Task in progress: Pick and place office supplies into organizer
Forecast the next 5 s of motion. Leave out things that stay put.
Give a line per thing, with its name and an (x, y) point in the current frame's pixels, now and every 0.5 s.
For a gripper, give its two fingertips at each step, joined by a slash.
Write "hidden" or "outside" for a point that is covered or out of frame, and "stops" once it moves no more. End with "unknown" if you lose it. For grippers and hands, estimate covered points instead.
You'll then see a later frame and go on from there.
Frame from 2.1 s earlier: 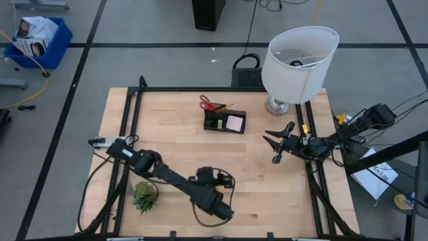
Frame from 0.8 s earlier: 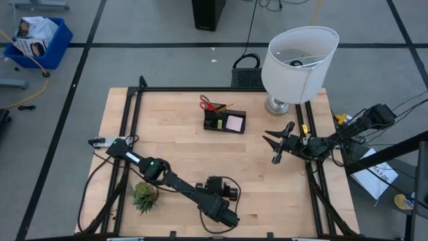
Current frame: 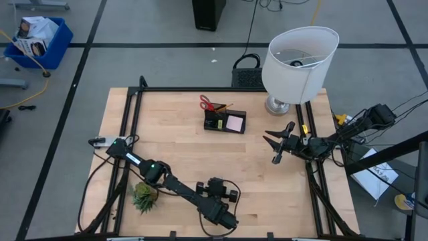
orange pencil: hidden (218, 191) (216, 184) (215, 183) (213, 183) (211, 183) (211, 183) (211, 183) (211, 183) (211, 183) hidden
robot's left gripper: (220, 183)/(221, 183) (221, 177)/(222, 177) (219, 169)/(219, 169) (217, 170)/(217, 170) (217, 168)/(218, 169) (219, 169)/(219, 169) (206, 187)/(206, 187) (216, 195)/(216, 195) (219, 202)/(220, 203) (213, 188)/(213, 189) (213, 179)/(214, 179)

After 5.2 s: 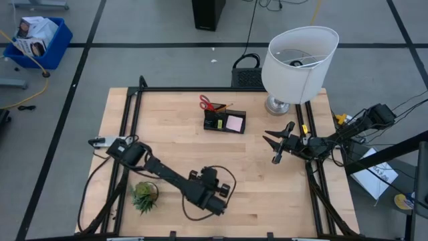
robot's left gripper: (216, 175)/(216, 175) (219, 173)/(220, 173) (222, 176)/(222, 176) (218, 177)/(222, 179) (212, 169)/(221, 172) (212, 170)/(219, 172) (215, 172)/(216, 172) (215, 172)/(216, 172) (217, 173)/(217, 174) (217, 178)/(218, 179) (212, 186)/(213, 187)

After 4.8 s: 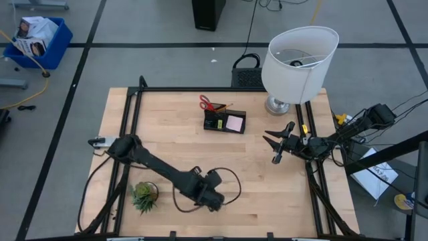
robot's left gripper: (212, 186)/(212, 186) (213, 183)/(213, 183) (213, 173)/(218, 179) (212, 173)/(217, 178) (213, 173)/(217, 177) (215, 173)/(216, 174) (215, 172)/(216, 173) (219, 172)/(219, 172) (216, 170)/(216, 171) (201, 170)/(203, 171) (191, 178)/(192, 178)

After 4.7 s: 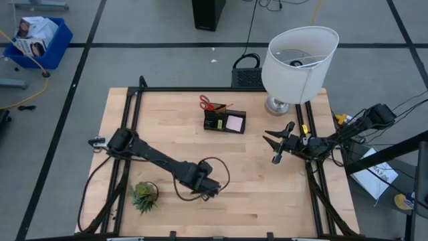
orange pencil: hidden hidden (212, 192) (224, 203) (224, 207) stops
robot's left gripper: (198, 179)/(199, 181) (197, 179)/(198, 179) (222, 179)/(222, 179) (221, 178)/(222, 179) (224, 175)/(225, 178) (222, 162)/(228, 171) (217, 174)/(221, 186) (213, 189)/(209, 202) (211, 192)/(207, 206) stops
robot's right gripper: (264, 136)/(265, 132) (264, 136)/(265, 132) (264, 136)/(265, 132) (264, 136)/(265, 132) (264, 136)/(265, 132) (264, 135)/(266, 131) (261, 147)/(261, 143) (264, 182)/(262, 178) (254, 209)/(252, 204) (243, 219)/(242, 214) (241, 220)/(240, 214)

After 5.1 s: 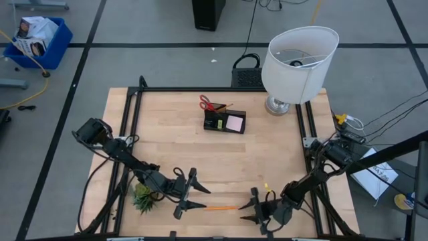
orange pencil: (224, 208) (224, 208) (224, 208) (224, 208) (224, 205) (223, 184) (223, 163) (225, 128) (224, 115) (221, 109) (218, 109)
red-handled scissors: (209, 105) (209, 105) (209, 105) (209, 105) (209, 105) (209, 105) (209, 105) (209, 105) (207, 105) (203, 106) (200, 106)
robot's left gripper: (211, 193)/(207, 207) (210, 194)/(206, 208) (210, 194)/(206, 208) (211, 192)/(207, 205) (211, 192)/(207, 205) (209, 182)/(207, 196) (207, 176)/(204, 189) (202, 164)/(198, 175) (197, 162)/(194, 173) stops
robot's right gripper: (240, 217)/(239, 210) (242, 212)/(241, 204) (243, 210)/(242, 204) (241, 207)/(241, 206) (239, 208)/(239, 207) (237, 200)/(237, 200) (238, 167)/(238, 166) (242, 132)/(243, 131) (244, 114)/(245, 113) (235, 111)/(235, 110) (232, 107)/(232, 106)

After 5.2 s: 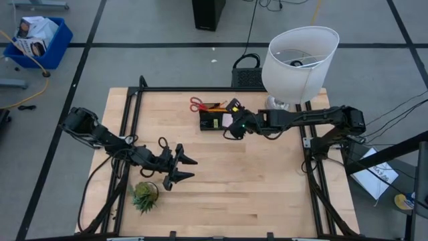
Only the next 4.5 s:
orange pencil: (219, 110) (218, 118) (218, 126) (217, 147) (216, 147) (215, 145) (214, 145) (216, 149) (218, 153) (217, 145)
robot's right gripper: (232, 110)/(232, 109) (227, 105)/(225, 103) (227, 104)/(226, 99) (228, 144)/(227, 138) (238, 150)/(238, 145) (236, 146)/(236, 137) (229, 148)/(229, 140) (233, 148)/(233, 145) (230, 154)/(230, 153) (228, 148)/(228, 148)

